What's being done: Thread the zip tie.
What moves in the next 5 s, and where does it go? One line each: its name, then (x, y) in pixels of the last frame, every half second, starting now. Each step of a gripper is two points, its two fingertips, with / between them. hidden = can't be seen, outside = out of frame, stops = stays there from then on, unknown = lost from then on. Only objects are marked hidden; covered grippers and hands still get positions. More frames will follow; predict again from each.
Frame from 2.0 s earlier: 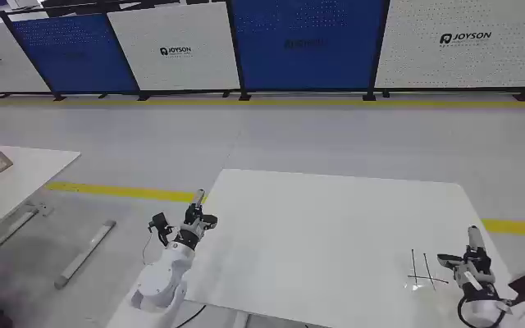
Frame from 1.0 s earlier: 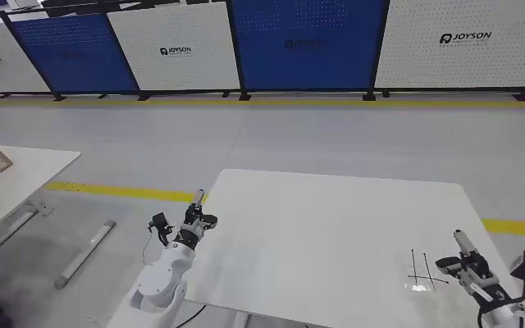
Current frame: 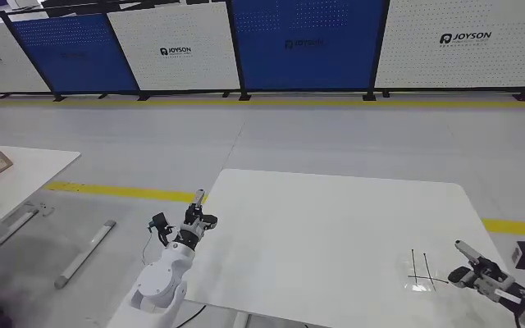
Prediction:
robot's right gripper: (458, 242)/(451, 273) (471, 246)/(459, 275) (454, 255)/(455, 284) (454, 256)/(455, 284) (454, 268)/(453, 290) (451, 266)/(450, 289) (449, 265)/(449, 289) (451, 266)/(450, 289) (445, 270)/(446, 284) stops

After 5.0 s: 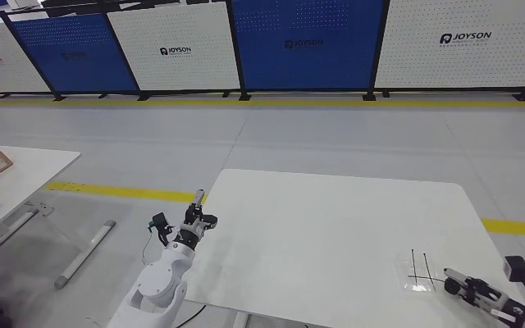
black zip tie: (428, 278) (428, 278) (428, 278) (428, 278) (430, 278) (431, 279) (428, 277) (423, 273) (428, 255) (401, 257) (397, 257)
robot's right gripper: (445, 269)/(446, 281) (444, 272)/(445, 281) (444, 274)/(445, 281) (443, 275)/(444, 279) (446, 276)/(446, 276) (448, 276)/(448, 277) (453, 273)/(453, 273) (437, 275)/(437, 275) (443, 265)/(442, 265) (418, 258)/(417, 258) (416, 257)/(415, 257)

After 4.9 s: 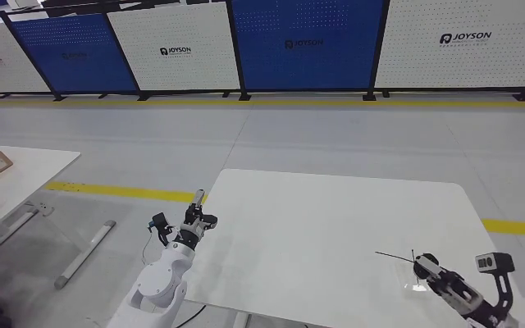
black zip tie: (397, 257) (397, 257) (383, 254) (365, 254) (347, 256) (330, 256) (317, 250) (312, 249) (309, 253) stops
robot's left gripper: (211, 216)/(201, 188) (225, 213)/(217, 187) (249, 230)/(255, 210) (268, 243)/(276, 231) (265, 241)/(271, 225) (289, 261)/(293, 244) (295, 262)/(296, 241) (309, 271)/(304, 245) (310, 260)/(305, 236) (313, 261)/(308, 236) (312, 246)/(310, 236)
robot's right gripper: (416, 257)/(415, 257) (416, 257)/(415, 257) (416, 257)/(415, 257) (372, 252)/(372, 252) (364, 253)/(364, 254) (343, 252)/(343, 253) (336, 248)/(336, 248) (329, 246)/(329, 246) (325, 250)/(325, 250) stops

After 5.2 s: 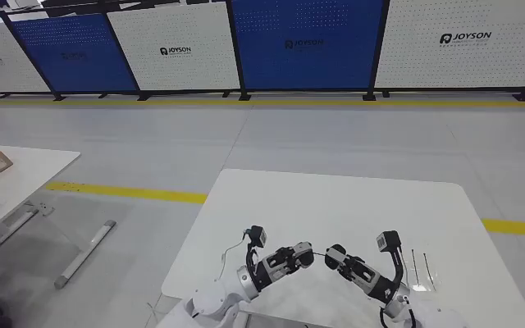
black zip tie: (308, 253) (309, 253) (309, 252) (309, 252) (308, 252) (304, 251) (302, 246) (290, 226) (286, 224) (276, 207) (272, 195)
robot's left gripper: (312, 247)/(311, 242) (317, 251)/(317, 247) (317, 249)/(317, 249) (317, 250)/(317, 250) (316, 250)/(316, 250) (310, 248)/(310, 248) (310, 243)/(310, 243) (293, 220)/(293, 219) (293, 220)/(293, 220) (292, 201)/(291, 201) (273, 184)/(273, 184)
robot's right gripper: (325, 250)/(325, 250) (325, 250)/(325, 250) (325, 250)/(325, 250) (325, 250)/(325, 250) (333, 247)/(329, 255) (359, 249)/(347, 257) (359, 249)/(347, 257) (359, 249)/(347, 257) (394, 241)/(373, 252) (395, 240)/(377, 254) (395, 240)/(377, 254)

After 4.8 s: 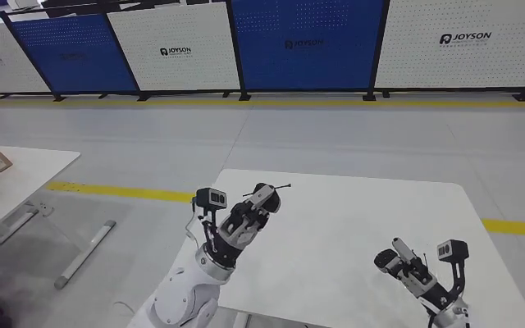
black zip tie: (267, 190) (281, 203) (294, 231) (293, 235) (292, 236) (282, 208) (274, 191) (269, 187) (285, 208) (295, 228) (299, 239)
robot's left gripper: (273, 184)/(273, 184) (288, 198)/(288, 198) (302, 228)/(302, 227) (300, 227)/(300, 227) (299, 234)/(299, 234) (286, 198)/(286, 198) (280, 185)/(280, 185) (274, 180)/(274, 179) (292, 200)/(292, 200) (304, 228)/(304, 228) (309, 235)/(309, 235)

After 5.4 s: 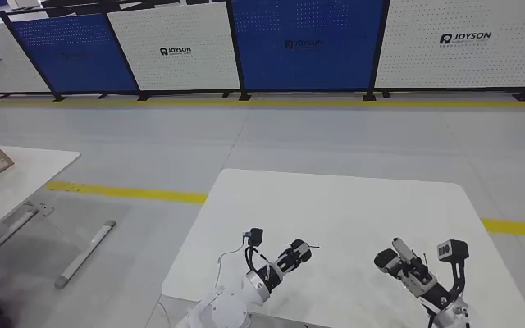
robot's right gripper: (395, 240)/(377, 254) (395, 240)/(377, 254) (395, 240)/(377, 254) (395, 231)/(400, 248) (410, 219)/(430, 244) (400, 223)/(440, 238) (393, 228)/(436, 241) (393, 228)/(436, 241) (400, 241)/(449, 246) (400, 241)/(449, 246) (398, 257)/(441, 252)

